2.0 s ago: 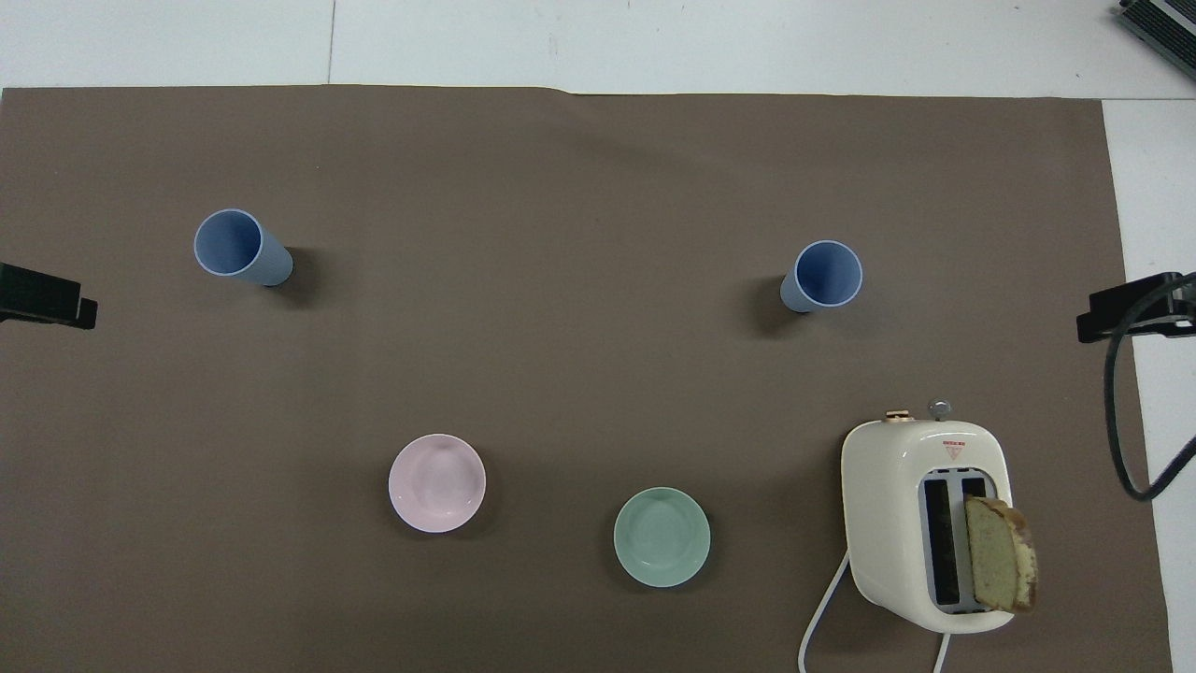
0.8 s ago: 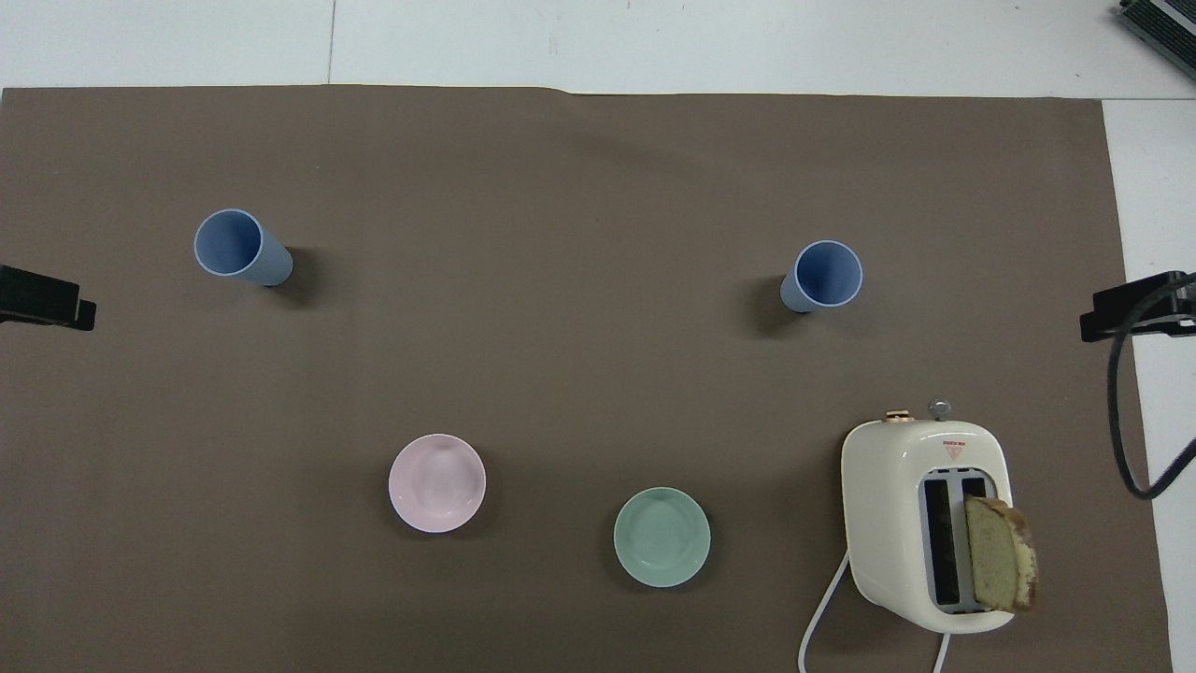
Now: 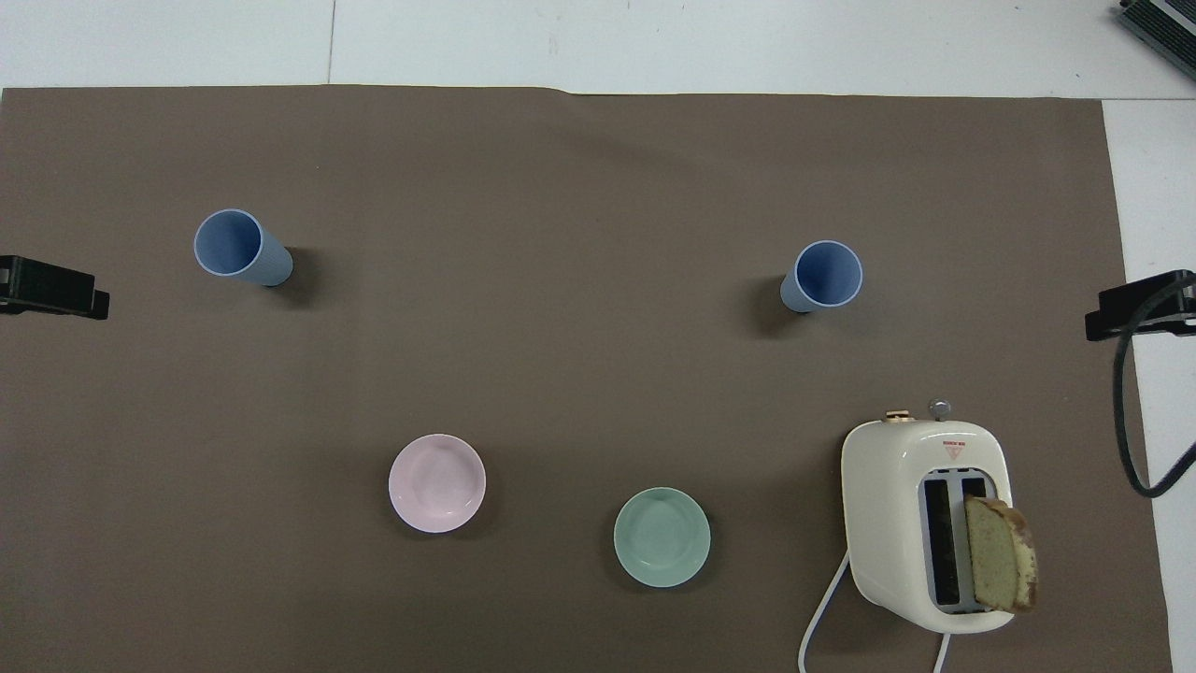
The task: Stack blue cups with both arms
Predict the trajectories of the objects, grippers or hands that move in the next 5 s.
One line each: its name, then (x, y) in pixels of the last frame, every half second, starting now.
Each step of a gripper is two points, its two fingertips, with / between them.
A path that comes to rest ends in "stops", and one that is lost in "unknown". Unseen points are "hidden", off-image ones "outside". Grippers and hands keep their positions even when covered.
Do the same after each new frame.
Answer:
blue cup: (243, 249) (243, 249) (243, 249) (243, 249) (243, 249) (243, 249) (245, 254) (250, 238) (359, 232) (509, 270) (547, 266)
robot's left gripper: (95, 304)/outside (107, 272)/(6, 276) (115, 229)/(25, 239) (148, 219)/(68, 230) (195, 241)/(124, 259) (216, 252)/(150, 271) (208, 264)/(203, 265) (208, 249)/(205, 250) (321, 241)/(317, 242) (484, 286)/(480, 288) (521, 279)/(518, 281)

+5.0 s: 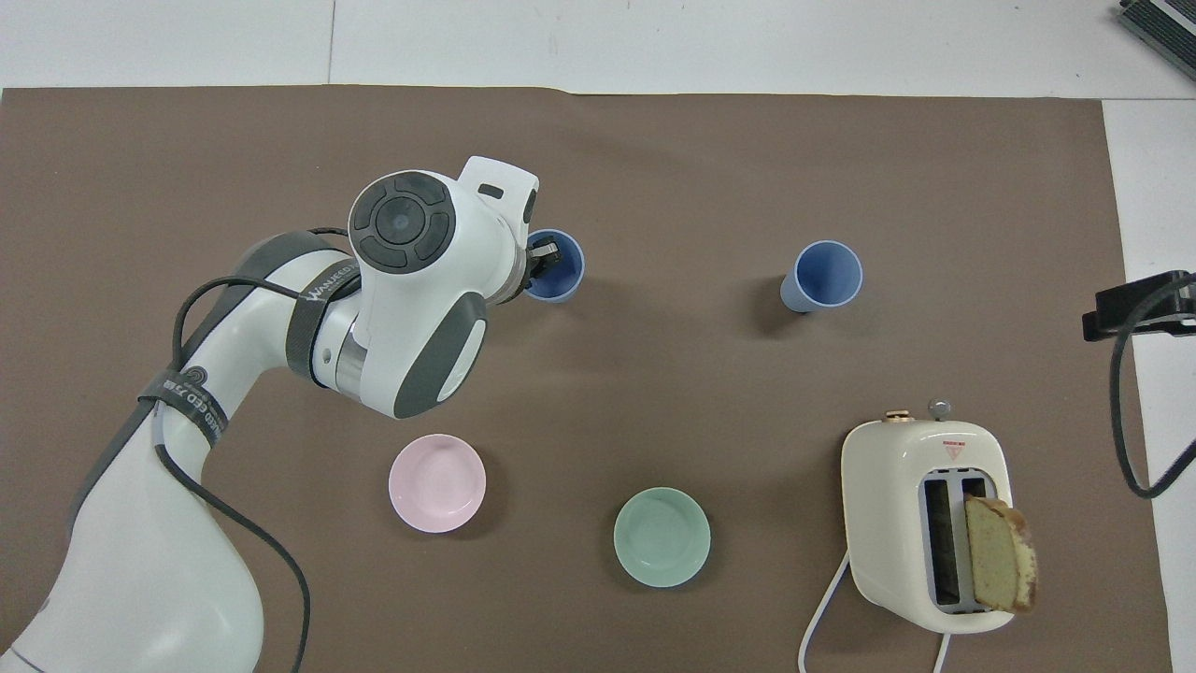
blue cup: (549, 265) (548, 273) (559, 288) stops
blue cup: (822, 277) (822, 277) (822, 277) (822, 277) (822, 277) (822, 277) (822, 277) (822, 277) (822, 276) (822, 271) (729, 274)
robot's left gripper: (522, 279)/(518, 281) (521, 285)/(517, 287) (533, 294)/(525, 298) (554, 276)/(494, 303) (457, 239)/(377, 262) (286, 261)/(189, 262) (151, 308)/(39, 300) (152, 319)/(38, 310) (137, 338)/(21, 329) stops
robot's right gripper: outside/(1093, 328) outside/(1093, 328) outside/(1093, 328) outside/(1091, 322) outside/(1088, 307) (1104, 261)/(1006, 258) (966, 232)/(888, 234) (914, 253)/(843, 258) (883, 275)/(838, 278) (858, 270)/(854, 270) (791, 273)/(787, 273)

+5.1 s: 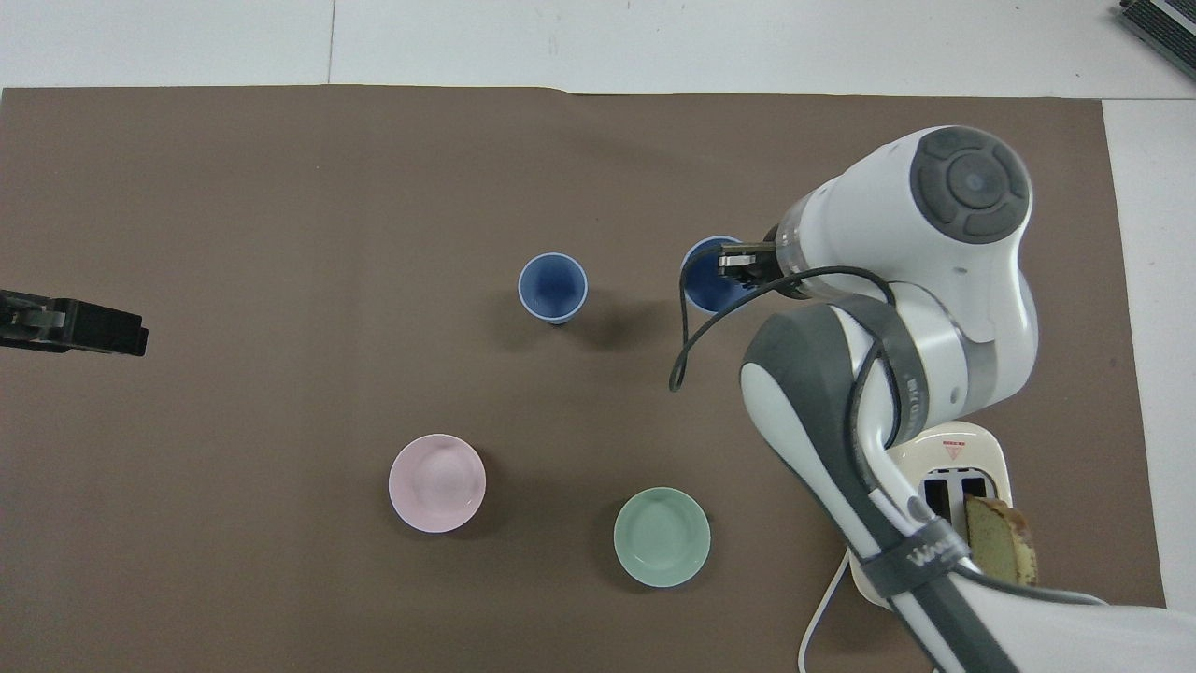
blue cup: (720, 275) (596, 301) (553, 286) (549, 282) (546, 273) (545, 266) (545, 271) (551, 284) stops
robot's right gripper: (772, 276)/(768, 276) (640, 310)/(636, 309) (594, 294)/(590, 293) (590, 292)/(587, 291) (586, 281)/(583, 280) (584, 272)/(580, 271) (584, 274)/(579, 273) (602, 276)/(562, 269) (684, 239)/(608, 219) (960, 246)/(870, 219) (1145, 295)/(1037, 272)

